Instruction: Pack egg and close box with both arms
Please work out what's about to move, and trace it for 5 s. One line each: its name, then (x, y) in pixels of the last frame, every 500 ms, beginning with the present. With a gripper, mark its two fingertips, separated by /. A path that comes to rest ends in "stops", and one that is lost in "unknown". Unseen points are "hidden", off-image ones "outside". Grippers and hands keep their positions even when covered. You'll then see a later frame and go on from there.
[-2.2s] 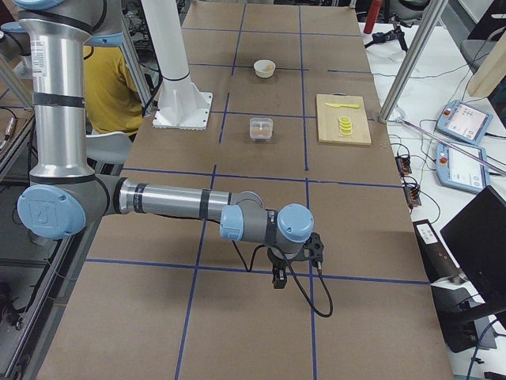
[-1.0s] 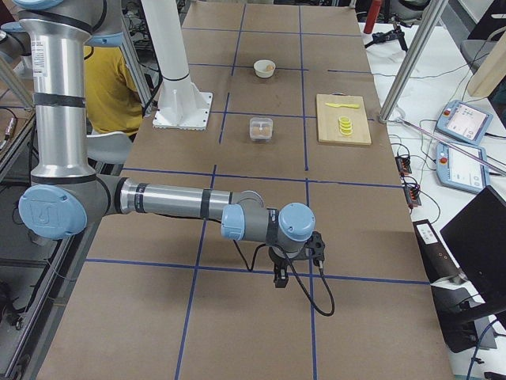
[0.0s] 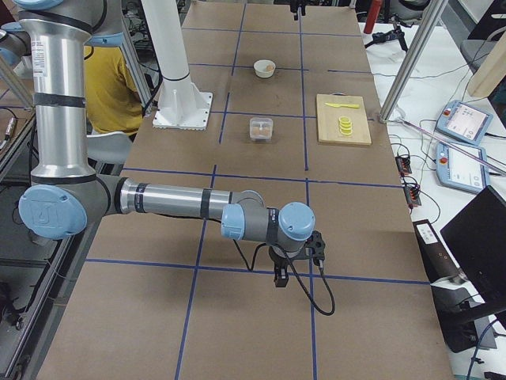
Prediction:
robot's left gripper: (301, 21)/(294, 25) (297, 40)/(288, 45) (290, 53)/(279, 58) (289, 54)/(276, 60) (288, 56)/(275, 62) (284, 57)/(271, 63) (278, 63)/(265, 68) (275, 66)/(263, 70) (274, 67)/(262, 71) stops

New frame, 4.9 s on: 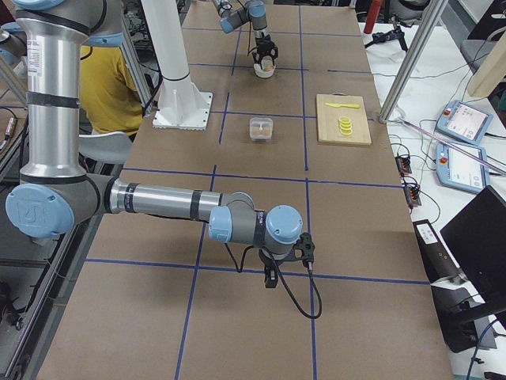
brown egg: (267, 69) (267, 69) (268, 69) (270, 67) (278, 59) (281, 66) (278, 84) (270, 96) (261, 109) (257, 117) (258, 118)
robot's left gripper: (272, 69)/(261, 72) (272, 69)/(261, 73) (271, 70)/(262, 73) (271, 69)/(264, 72) (280, 57)/(273, 60) (286, 66)/(278, 69) (278, 89)/(270, 92) (266, 105)/(258, 107) (257, 115)/(249, 116) (261, 118)/(252, 119) (262, 119)/(253, 121)
robot's right gripper: (267, 253)/(268, 281) (266, 253)/(267, 281) (266, 253)/(267, 282) (266, 254)/(267, 282) (266, 254)/(267, 282) (267, 253)/(268, 281) (267, 249)/(268, 277) (264, 244)/(265, 272) (257, 246)/(257, 275) (255, 248)/(254, 277) (255, 249)/(254, 278)

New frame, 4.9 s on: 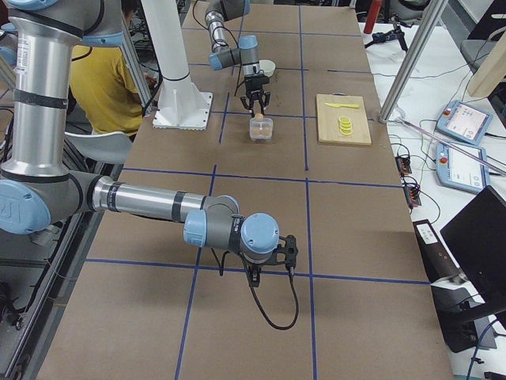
robot's left gripper: (262, 118)/(253, 120) (263, 120)/(255, 122) (266, 118)/(252, 121) (271, 112)/(255, 117) (291, 90)/(276, 96) (316, 49)/(304, 56) (316, 16)/(311, 23) (300, 14)/(298, 20) (296, 8)/(294, 15) stops
robot's right gripper: (255, 249)/(254, 278) (255, 249)/(254, 279) (257, 249)/(254, 279) (258, 249)/(255, 278) (260, 245)/(257, 274) (265, 238)/(264, 267) (269, 228)/(271, 256) (284, 198)/(286, 222) (285, 166)/(285, 186) (271, 152)/(271, 158) (259, 133)/(259, 133)

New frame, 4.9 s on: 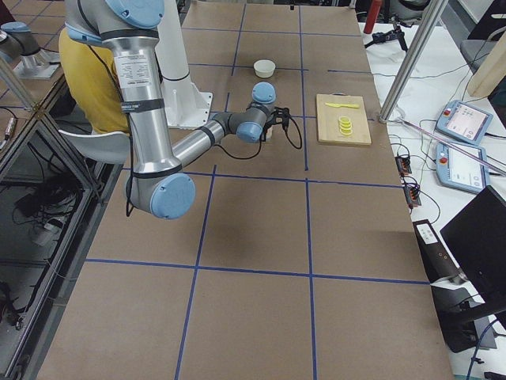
robot's right gripper: (264, 139)/(264, 139) (255, 114)/(255, 114) (273, 120)/(272, 122) (288, 152)/(287, 169) (301, 196)/(305, 218) (303, 239)/(310, 264) (308, 244)/(314, 272) (313, 232)/(318, 259) (302, 224)/(307, 250) (293, 226)/(297, 253) (291, 225)/(295, 252)

